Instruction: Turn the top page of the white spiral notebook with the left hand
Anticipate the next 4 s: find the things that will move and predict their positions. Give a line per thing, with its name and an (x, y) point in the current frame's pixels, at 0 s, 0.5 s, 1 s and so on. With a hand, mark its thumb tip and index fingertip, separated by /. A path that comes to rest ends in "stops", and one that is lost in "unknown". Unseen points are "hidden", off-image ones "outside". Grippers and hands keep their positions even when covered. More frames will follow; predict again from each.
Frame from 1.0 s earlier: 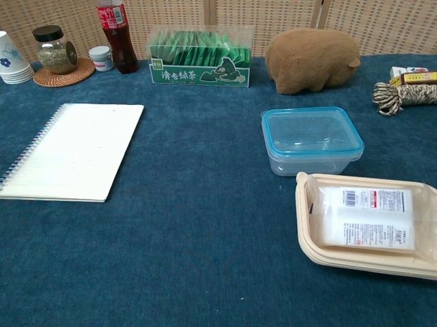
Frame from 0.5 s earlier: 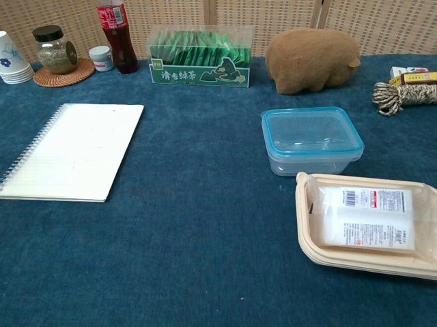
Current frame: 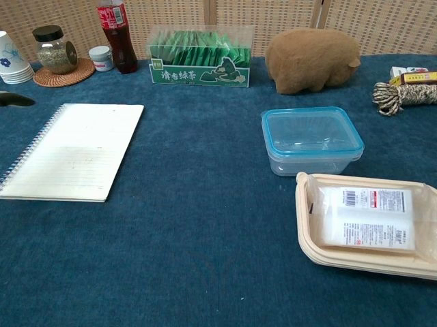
white spiral notebook: (77, 151) (77, 151) (77, 151) (77, 151) (76, 148) (75, 143) stops
white lined notebook page: (78, 151) (78, 151) (78, 151) (78, 150) (76, 145) (71, 133) (33, 110) (10, 123) (5, 140)
five-fingered robot hand: (0, 174)/(36, 102) (57, 198)/(92, 128) (81, 202)/(116, 137) (94, 202)/(124, 139) (96, 189)/(118, 123) (88, 163)/(101, 101) (20, 117)/(6, 46) outside outside

